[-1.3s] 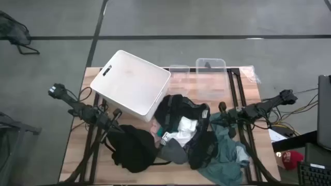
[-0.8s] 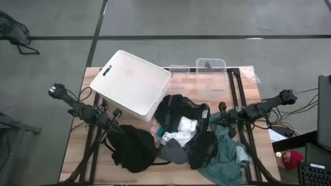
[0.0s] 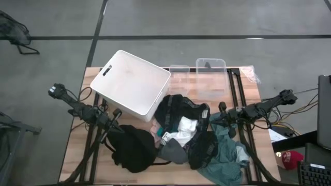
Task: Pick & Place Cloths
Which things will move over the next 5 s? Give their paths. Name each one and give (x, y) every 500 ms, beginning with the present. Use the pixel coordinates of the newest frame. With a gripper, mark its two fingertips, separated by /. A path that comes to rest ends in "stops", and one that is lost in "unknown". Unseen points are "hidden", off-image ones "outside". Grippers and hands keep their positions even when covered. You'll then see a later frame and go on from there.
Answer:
robot's left gripper: (126, 135)/(125, 135) (126, 135)/(125, 135) (126, 135)/(125, 135) (126, 135)/(125, 135) (126, 132)/(126, 132) (106, 104)/(105, 104) (119, 117)/(118, 117) (125, 127)/(125, 136) (125, 135)/(127, 145) (126, 138)/(128, 147) (129, 142)/(129, 143)
robot's right gripper: (211, 122)/(211, 122) (211, 122)/(211, 122) (215, 105)/(215, 105) (207, 112)/(207, 112) (205, 111)/(205, 111) stops

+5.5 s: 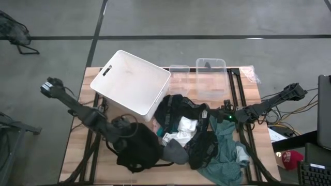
black garment: (139, 147) (142, 118) (120, 59) (115, 78) (128, 83) (134, 87) (134, 92) stops
robot's left gripper: (131, 138)/(131, 139) (127, 103)/(127, 104) (104, 62)/(105, 63) (110, 67)/(111, 68) (129, 68)/(130, 70) (123, 62)/(125, 63) (121, 75)/(127, 78) (138, 80)/(143, 86) (155, 94)/(159, 102) stops
robot's right gripper: (206, 110)/(206, 110) (206, 110)/(206, 110) (206, 110)/(206, 110) (206, 109)/(206, 109) (206, 109)/(206, 109) (206, 108)/(206, 108) (206, 108)/(206, 108) (206, 107)/(206, 107) (206, 110)/(206, 110) (204, 131)/(204, 131) (201, 135)/(203, 132)

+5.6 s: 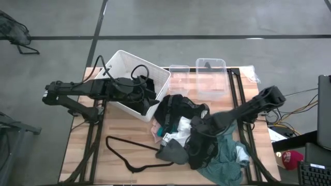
black underwear: (203, 150) (203, 150) (203, 150) (203, 150) (203, 150) (203, 150) (201, 149) (196, 137) (195, 119) (199, 88) (213, 66)
robot's right gripper: (194, 134)/(196, 131) (193, 126)/(193, 126) (199, 137)/(199, 137) (201, 144)/(206, 138) (203, 143)/(209, 136) (204, 141)/(204, 141) (193, 136)/(193, 136) (188, 116)/(188, 116) (195, 91)/(195, 91) (208, 62)/(208, 62) (225, 29)/(225, 29)

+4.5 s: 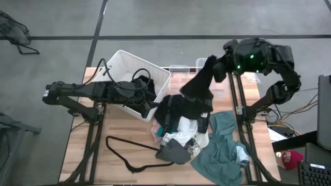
black underwear: (199, 88) (213, 66) (227, 44) (223, 50) (220, 57) (216, 63) (212, 69) (209, 77) (208, 81) stops
robot's right gripper: (208, 62)/(208, 62) (225, 29)/(225, 29) (239, 13)/(239, 13) (228, 23)/(228, 23) (219, 22)/(219, 22) (235, 31)/(235, 31) (220, 43)/(220, 43) (213, 63)/(213, 63) (208, 82)/(210, 81) (197, 85)/(204, 80) (181, 101)/(186, 94)

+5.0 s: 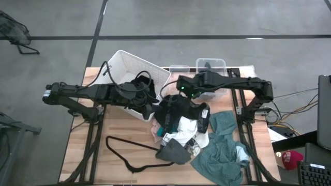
black underwear: (194, 113) (194, 113) (194, 113) (198, 101) (206, 80) (213, 60) (212, 70) (210, 79) stops
robot's right gripper: (181, 101)/(186, 94) (182, 110)/(185, 104) (183, 109)/(183, 108) (187, 93)/(188, 93) (199, 64)/(200, 64) (221, 46)/(221, 46) (217, 65)/(217, 65) (212, 73)/(212, 72) (208, 77)/(211, 74) (201, 77)/(207, 72) (184, 87)/(188, 82)

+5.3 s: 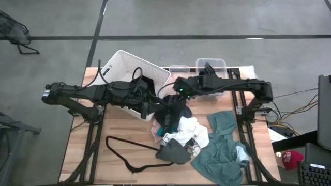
black underwear: (169, 112) (169, 112) (169, 112) (175, 104) (181, 95) (187, 87) (209, 54) (214, 69) (209, 79) (210, 82) (210, 82)
robot's left gripper: (163, 101)/(165, 106) (163, 102)/(164, 107) (162, 102)/(164, 108) (161, 101)/(162, 106) (156, 96)/(155, 102) (157, 96)/(157, 103) (158, 97)/(158, 103) (160, 99)/(160, 105) stops
robot's right gripper: (175, 100)/(179, 94) (172, 109)/(176, 102) (174, 109)/(176, 106) (175, 103)/(175, 103) (180, 92)/(180, 92) (191, 67)/(191, 67) (218, 34)/(218, 34) (215, 49)/(215, 49) (208, 68)/(208, 68) (210, 84)/(210, 84) (207, 76)/(209, 75)

